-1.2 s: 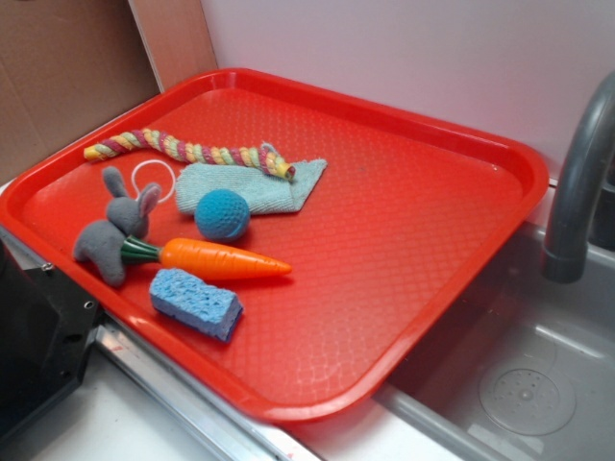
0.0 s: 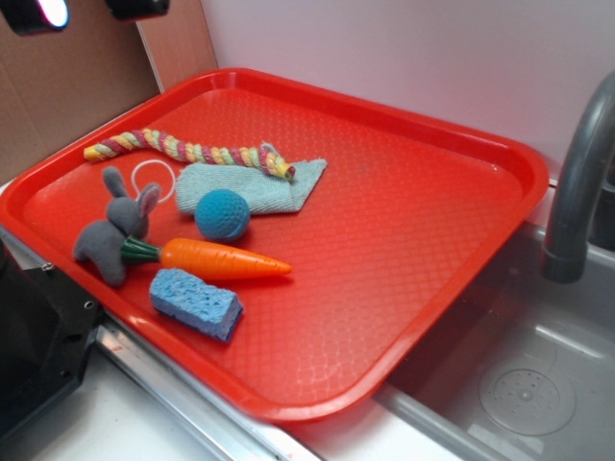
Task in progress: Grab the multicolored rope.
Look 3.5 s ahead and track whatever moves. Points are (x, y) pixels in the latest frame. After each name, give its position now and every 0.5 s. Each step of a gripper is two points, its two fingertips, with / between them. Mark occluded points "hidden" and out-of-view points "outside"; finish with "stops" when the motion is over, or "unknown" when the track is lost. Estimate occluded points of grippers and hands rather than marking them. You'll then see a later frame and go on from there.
multicolored rope: (189, 153) (189, 153) (189, 153) (189, 153) (190, 152) (192, 146) (197, 123) (155, 61)
blue ball: (222, 215) (222, 215) (222, 215) (222, 215) (222, 215) (222, 215) (222, 215) (195, 218)
robot's right gripper: (60, 40)/(140, 27) (102, 88)/(176, 60) (127, 127)/(188, 99) (136, 169)/(190, 143) (154, 167)/(188, 148) (159, 162)/(183, 153) (154, 92)/(183, 92) outside

